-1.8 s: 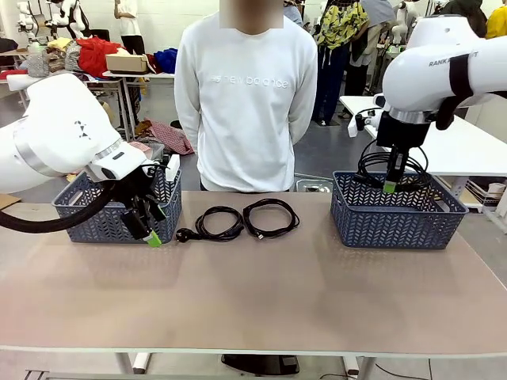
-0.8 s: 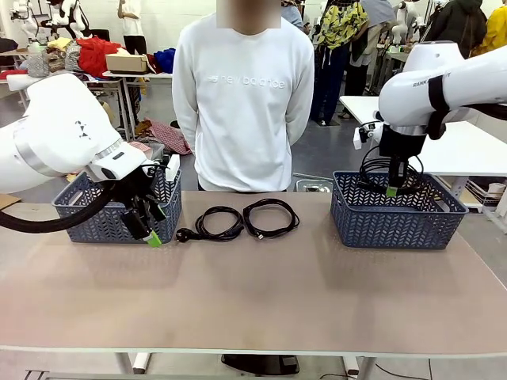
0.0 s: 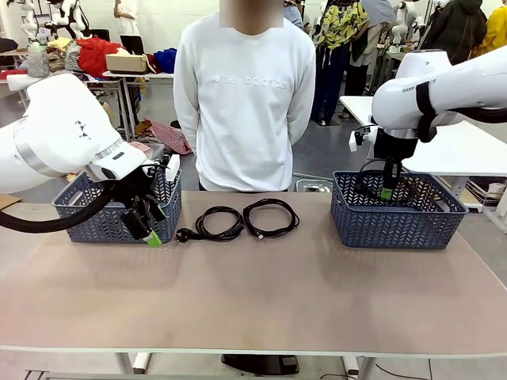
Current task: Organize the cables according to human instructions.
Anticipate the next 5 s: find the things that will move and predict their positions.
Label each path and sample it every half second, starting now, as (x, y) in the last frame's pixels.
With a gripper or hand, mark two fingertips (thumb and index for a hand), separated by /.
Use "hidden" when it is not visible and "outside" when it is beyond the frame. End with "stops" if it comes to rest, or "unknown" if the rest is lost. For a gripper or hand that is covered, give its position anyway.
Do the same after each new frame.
coiled black cable: (384, 186) (384, 212) (383, 217) stops
hand on the right: outside outside outside outside outside outside outside (299, 198)/(303, 205) (297, 169)/(299, 178) (341, 150)/(351, 159) (369, 163)/(379, 176)
robot's right gripper: (386, 192)/(386, 197) (385, 186)/(384, 199) (387, 184)/(385, 199) (388, 184)/(385, 199) (377, 174)/(368, 186) (370, 194)/(359, 207) (357, 213)/(347, 229) (352, 218)/(343, 236) stops

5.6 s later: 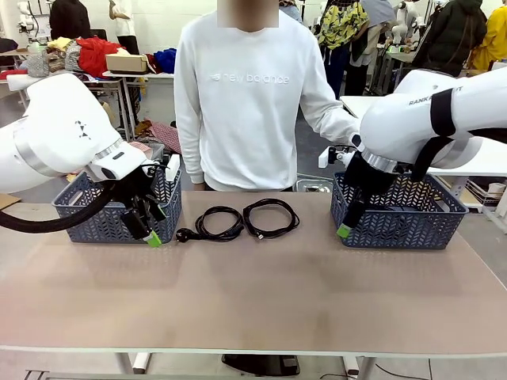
hand on the left: (204, 200)/(200, 208) (212, 199)/(208, 207) (216, 198)/(212, 206) stops
robot's right gripper: (350, 218)/(341, 236) (322, 222)/(311, 238) (295, 220)/(282, 237) (283, 217)/(268, 233) (283, 217)/(269, 234) (283, 217)/(269, 234) (280, 215)/(263, 230) (268, 217)/(248, 229) stops

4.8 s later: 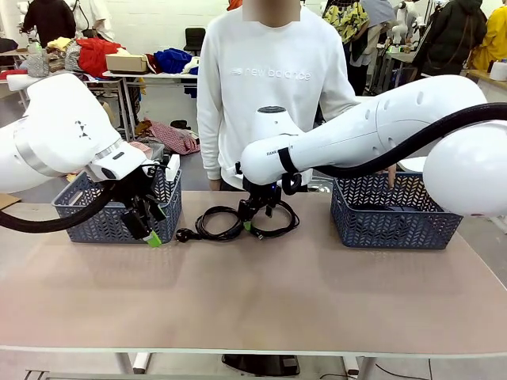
coiled black USB cable: (271, 218) (271, 218) (271, 218) (269, 214) (273, 207) (281, 187) (288, 166) (315, 158) (353, 163) (373, 170) (381, 180)
hand on the right: (379, 173)/(391, 188) (379, 173)/(391, 188) (378, 172)/(389, 188) (370, 165)/(379, 181) (343, 146)/(352, 160) outside outside outside outside outside outside
robot's right gripper: (269, 217)/(248, 228) (266, 221)/(250, 229) (258, 226)/(252, 229) (255, 228)/(252, 230) (262, 225)/(259, 226) (272, 196)/(270, 198) (287, 182)/(285, 184) (322, 176)/(322, 178) (362, 183)/(362, 185) (383, 188)/(383, 190) (394, 198)/(394, 200)

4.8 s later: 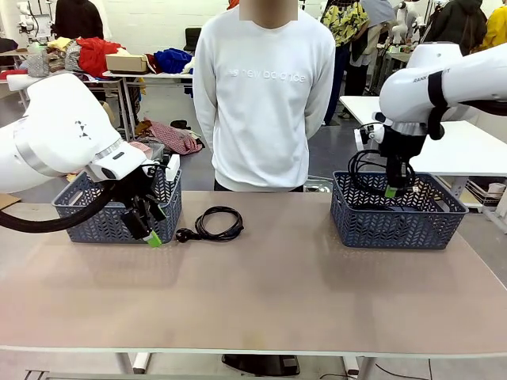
coiled black USB cable: (382, 174) (380, 188) (379, 202) (378, 214) stops
robot's right gripper: (389, 194)/(390, 196) (396, 202)/(397, 205) (393, 195)/(395, 207) (396, 190)/(398, 205) (399, 190)/(401, 207) (396, 189)/(396, 205) (394, 168)/(388, 184) (378, 168)/(368, 185) (363, 186)/(352, 205) (355, 195)/(345, 216) (355, 195)/(345, 216)

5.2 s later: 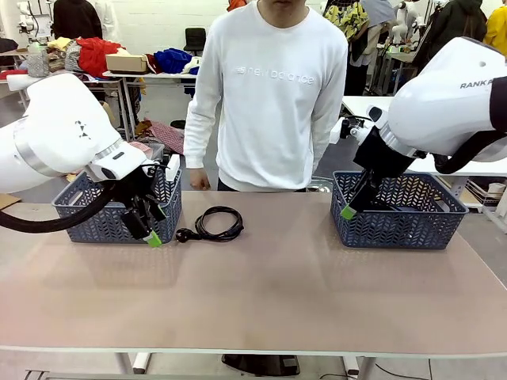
hand on the left: (209, 188)/(203, 192) (164, 150)/(154, 161) (146, 168)/(135, 184) (145, 169)/(135, 186) (145, 171)/(135, 188) stops
robot's left gripper: (157, 244)/(164, 220) (157, 244)/(164, 220) (157, 244)/(164, 220) (158, 244)/(164, 220) (178, 238)/(188, 212) (197, 239)/(204, 216) (204, 239)/(210, 216) (205, 239)/(211, 216) (206, 241)/(211, 219) (210, 245)/(216, 225) (211, 245)/(216, 226)

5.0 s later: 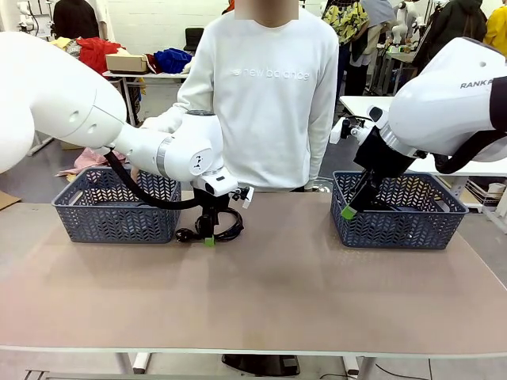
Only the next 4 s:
black power cord with plug: (215, 226) (215, 226) (215, 226) (215, 225) (215, 224) (218, 216) (216, 186) (194, 161) (157, 154)
hand on the left: (143, 173)/(134, 190) (144, 173)/(136, 189) (145, 172)/(138, 189) (147, 168)/(139, 184) (157, 150)/(149, 165) (183, 145)/(175, 157) (201, 165)/(196, 174) outside outside
robot's left gripper: (211, 245)/(216, 226) (210, 245)/(216, 226) (211, 245)/(216, 228) (212, 243)/(215, 235) (214, 239)/(214, 239) (217, 231)/(218, 227) (216, 193)/(217, 190) (192, 171)/(193, 168) (146, 166)/(147, 163)

